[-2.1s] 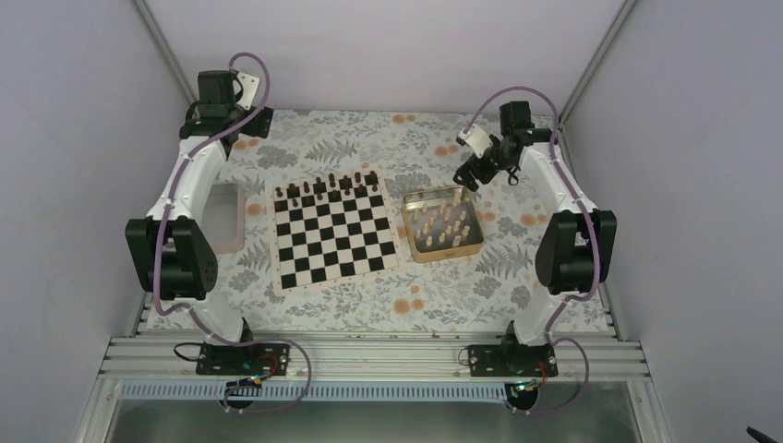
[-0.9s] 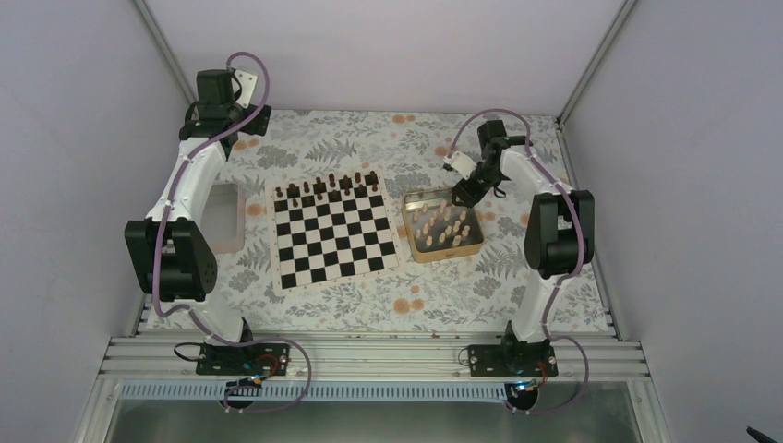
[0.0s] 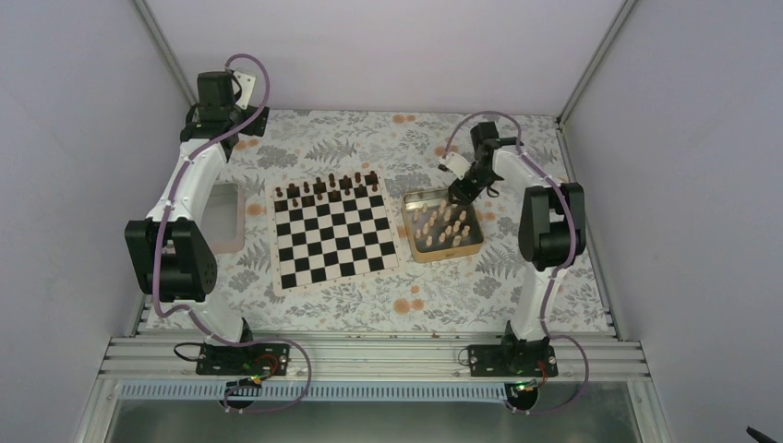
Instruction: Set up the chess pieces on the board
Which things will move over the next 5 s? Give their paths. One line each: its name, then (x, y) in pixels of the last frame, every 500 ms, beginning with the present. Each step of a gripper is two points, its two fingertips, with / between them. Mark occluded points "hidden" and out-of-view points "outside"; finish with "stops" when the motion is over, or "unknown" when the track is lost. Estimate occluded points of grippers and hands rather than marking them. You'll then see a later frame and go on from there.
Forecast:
robot's right gripper: (450, 201)/(459, 192) (453, 200)/(456, 196) (442, 173)/(444, 170) (370, 195)/(371, 190) (336, 245)/(336, 241) (332, 263)/(332, 258) (330, 266)/(329, 262) (333, 269)/(333, 264) (344, 267)/(344, 263) stops

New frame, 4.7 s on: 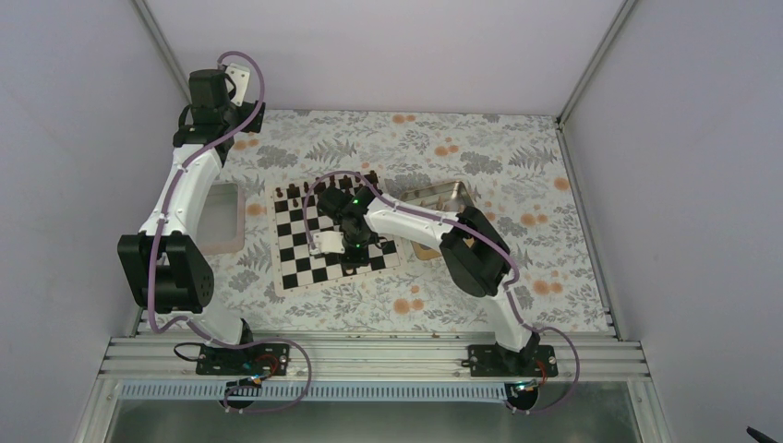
robot's left gripper: (215, 93)/(256, 105) (215, 93)/(257, 105) (217, 93)/(258, 105) (218, 93)/(259, 106) (222, 93)/(262, 106) (223, 94)/(263, 107) (224, 95)/(264, 108) stops
robot's right gripper: (348, 267)/(347, 263) (348, 267)/(348, 262) (351, 272)/(350, 263) (346, 248)/(347, 231) (365, 201)/(368, 187) (350, 248)/(350, 238) (352, 248)/(352, 239) (352, 254)/(352, 244) stops

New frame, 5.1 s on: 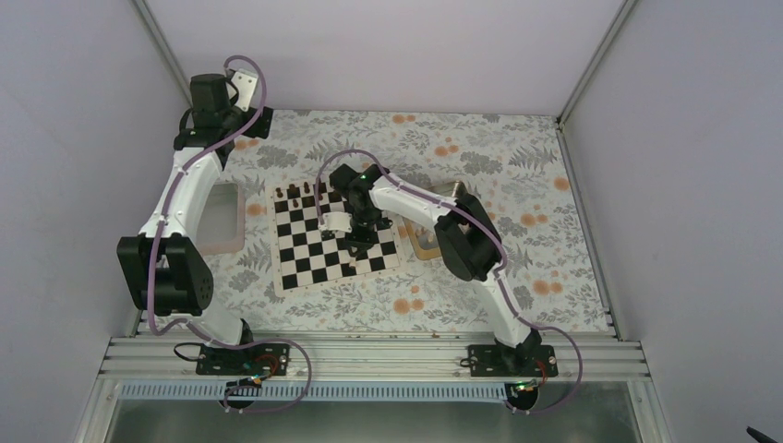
robot's right gripper: (353, 255)/(353, 248) (359, 243)/(360, 235) (357, 239)/(357, 230) (356, 237)/(357, 229) (355, 245)/(355, 236) (358, 259)/(357, 240) (357, 265)/(355, 241) (346, 254)/(348, 226) (360, 255)/(358, 229) (356, 258)/(355, 236) (356, 258)/(356, 244)

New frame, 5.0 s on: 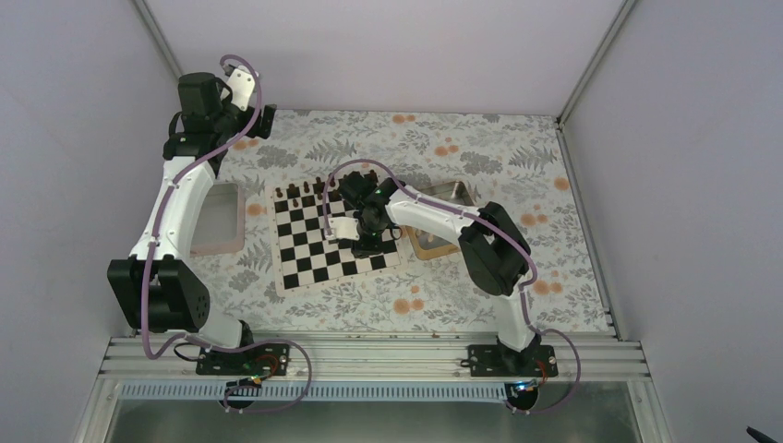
robot's right gripper: (356, 257)/(356, 245) (353, 250)/(353, 247) (354, 253)/(353, 242) (354, 254)/(353, 245) (355, 256)/(355, 251) (347, 268)/(347, 263) (349, 264)/(349, 260) (350, 267)/(350, 263) (350, 274)/(349, 257) (352, 270)/(351, 251) (403, 203)/(410, 186)

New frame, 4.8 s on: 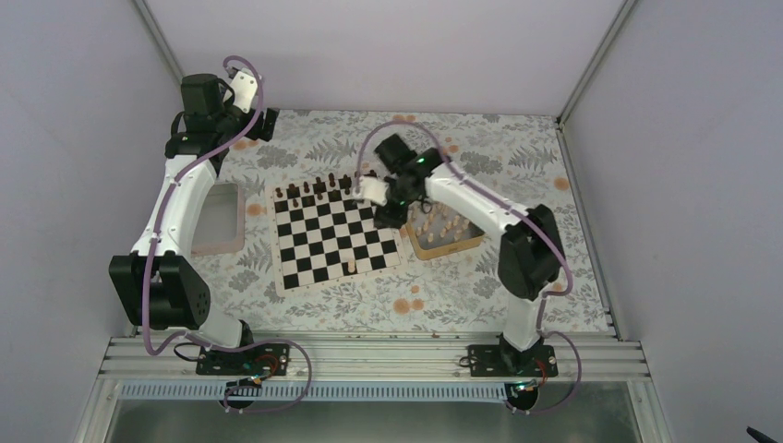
robot's right gripper: (376, 227)/(380, 207) (429, 195)/(436, 182) (439, 191)/(447, 179) (443, 191)/(450, 180) (441, 199)/(448, 189) (439, 202)/(445, 193) (439, 202)/(441, 199) (424, 187)/(425, 184) (336, 228)/(336, 223) (339, 260)/(338, 256) (334, 269)/(333, 265)

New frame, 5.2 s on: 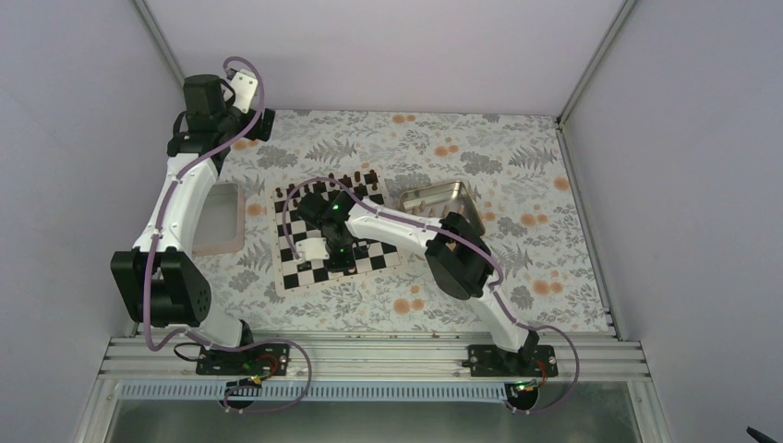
robot's right gripper: (334, 271)/(333, 267) (333, 270)/(332, 266) (333, 275)/(331, 262) (331, 246)/(331, 228) (419, 178)/(426, 165) (415, 202)/(420, 191) (414, 205)/(419, 195) (410, 212)/(414, 201) (412, 215)/(415, 208) (411, 206)/(413, 203) (350, 201)/(350, 197)

